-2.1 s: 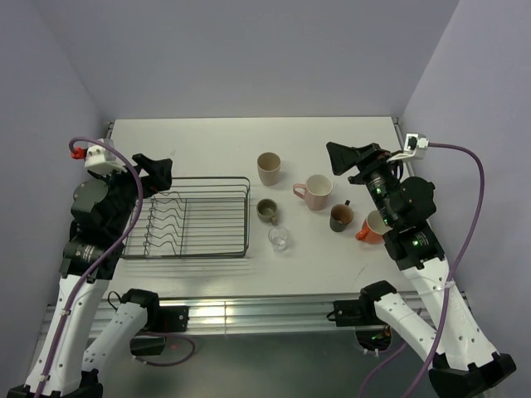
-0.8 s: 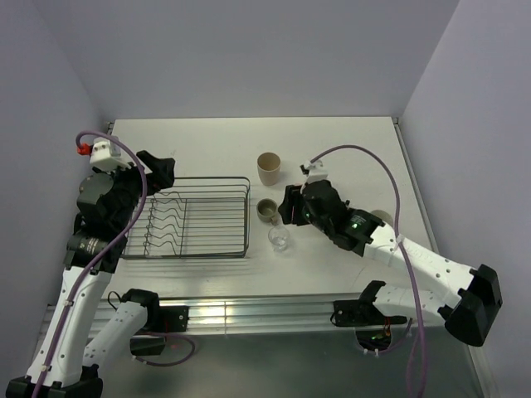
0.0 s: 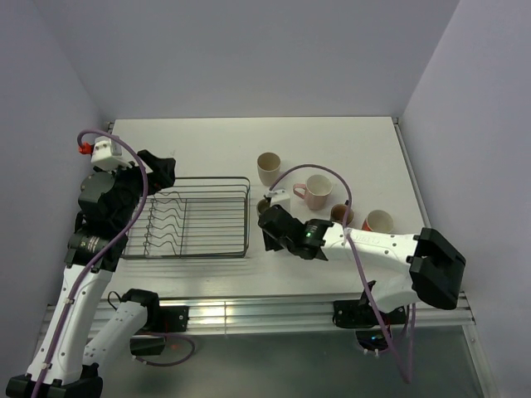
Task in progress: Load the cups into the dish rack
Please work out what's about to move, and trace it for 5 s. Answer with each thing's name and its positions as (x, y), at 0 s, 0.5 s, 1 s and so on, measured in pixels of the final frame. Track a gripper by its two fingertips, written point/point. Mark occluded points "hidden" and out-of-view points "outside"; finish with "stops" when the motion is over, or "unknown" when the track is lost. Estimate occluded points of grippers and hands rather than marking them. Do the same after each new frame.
robot's left gripper: (144, 166)/(172, 159) (144, 166)/(173, 159) (151, 166)/(178, 160) (189, 148)/(208, 149) (203, 153)/(217, 155) (207, 162)/(217, 169) (209, 163)/(219, 170) (211, 161)/(220, 165) (211, 161)/(220, 165) (212, 165)/(221, 168) (214, 165)/(220, 167)
robot's right gripper: (265, 238)/(275, 235) (272, 240)/(272, 240) (278, 205)/(278, 205) (233, 166)/(233, 166) (225, 160)/(225, 160) (226, 152)/(226, 152) (226, 150)/(226, 150) (224, 157)/(224, 157) stops

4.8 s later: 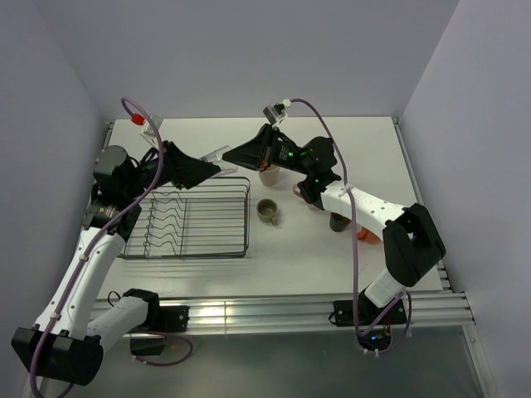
clear glass cup: (217, 163) (210, 161) (181, 154) (149, 164) (131, 192) (130, 196) (134, 199) stops
robot's left gripper: (213, 165)/(220, 167) (211, 163)/(218, 164) (193, 154)/(204, 153) (134, 178)/(149, 169) (122, 199)/(137, 189) (121, 203)/(134, 193) (125, 203)/(139, 194) (131, 207)/(144, 198) (131, 208)/(144, 199) (128, 209)/(146, 196) (119, 198)/(137, 183)
robot's right gripper: (222, 156)/(222, 156) (222, 155)/(221, 157) (250, 154)/(250, 159) (269, 155)/(276, 158) (272, 163)/(282, 165) stops

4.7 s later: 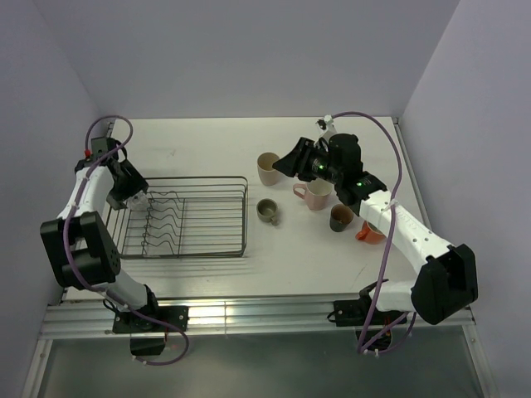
beige tumbler: (269, 168) (269, 168) (269, 168) (269, 168) (269, 168) (269, 168) (273, 155) (268, 145) (239, 165) (228, 162) (225, 162)
robot's left gripper: (126, 206)/(144, 193) (114, 193)/(133, 178) (138, 177)/(158, 166) (145, 172)/(166, 162) (147, 174)/(168, 164) (149, 178)/(170, 168) (157, 178)/(178, 169) (184, 161)/(200, 152) (200, 156)/(212, 150) (209, 158)/(220, 155) (214, 165)/(224, 165)
robot's right gripper: (274, 165)/(283, 167) (274, 167)/(284, 169) (279, 152)/(291, 154) (259, 152)/(271, 152) (250, 168)/(261, 167) (254, 167)/(260, 166) (261, 165)/(261, 165) (265, 128)/(265, 128) (238, 159)/(238, 159) (231, 156)/(231, 156) (230, 153)/(230, 153)

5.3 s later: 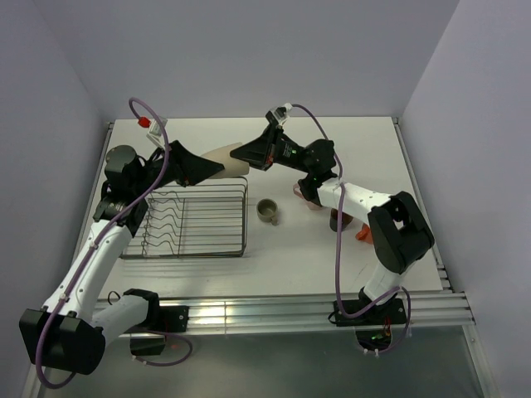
beige tumbler: (224, 162) (219, 157) (197, 157) (183, 185) (186, 197) (190, 204) stops
robot's left gripper: (215, 166)/(223, 166) (209, 160)/(219, 159) (180, 163)/(198, 159) (168, 188)/(189, 184) (173, 198)/(195, 197) (177, 204)/(198, 203) (179, 202)/(200, 202) (174, 204)/(202, 204) (172, 188)/(201, 186) (165, 169)/(196, 165) (176, 173)/(205, 170)
robot's right gripper: (229, 154)/(229, 154) (236, 151)/(236, 156) (268, 149)/(277, 153) (276, 152)/(288, 155) (275, 155)/(288, 158) (274, 156)/(287, 159) (274, 157)/(287, 160) (274, 158)/(287, 161) (277, 156)/(290, 159) (300, 160)/(315, 162) (309, 181)/(323, 182)

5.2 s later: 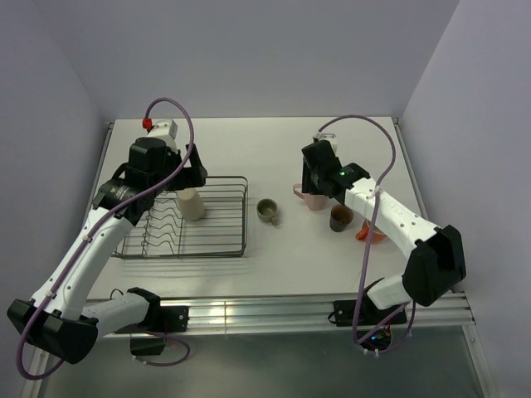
pink mug: (315, 192) (315, 192) (317, 193) (315, 193) (299, 157) (262, 153) (244, 153) (238, 154) (234, 155) (232, 157) (231, 160)
robot's left gripper: (176, 175)/(206, 172) (177, 174)/(206, 172) (177, 176)/(206, 173) (179, 178)/(208, 175) (198, 169)/(224, 169) (220, 161)/(238, 166) (225, 160)/(239, 169) (227, 160)/(239, 169) (226, 162)/(237, 171) stops
robot's right gripper: (308, 186)/(320, 186) (305, 193)/(316, 192) (306, 193)/(312, 192) (307, 192)/(307, 192) (293, 154)/(293, 154) (262, 151)/(262, 151) (253, 145)/(253, 145) (249, 147)/(249, 147) (245, 150)/(245, 150) (243, 152)/(243, 152) (243, 154)/(243, 154)

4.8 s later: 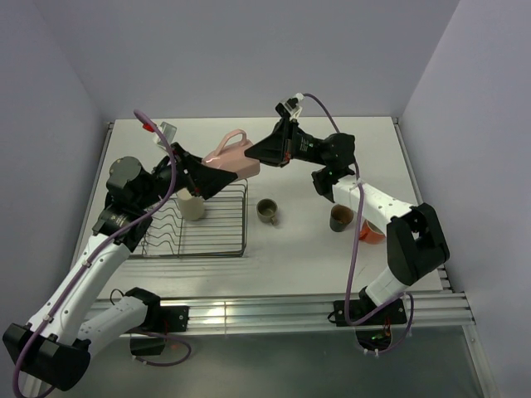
pink mug: (231, 159) (231, 160) (231, 161) (229, 162) (227, 164) (219, 172) (211, 192) (212, 203) (214, 206) (216, 204) (217, 203)
robot's left gripper: (223, 165)/(236, 174) (223, 165)/(235, 172) (224, 167)/(236, 174) (222, 172)/(235, 176) (218, 172)/(233, 176) (203, 174)/(224, 174) (192, 198)/(216, 198) (195, 207)/(220, 210) (200, 205)/(225, 210) (204, 204)/(228, 210) (205, 202)/(229, 208)
robot's right gripper: (243, 153)/(243, 153) (243, 154)/(243, 154) (244, 155)/(243, 156) (243, 154)/(243, 158) (250, 151)/(253, 155) (274, 151)/(283, 155) (280, 155)/(290, 159) (280, 157)/(291, 161) (282, 156)/(293, 160) stops

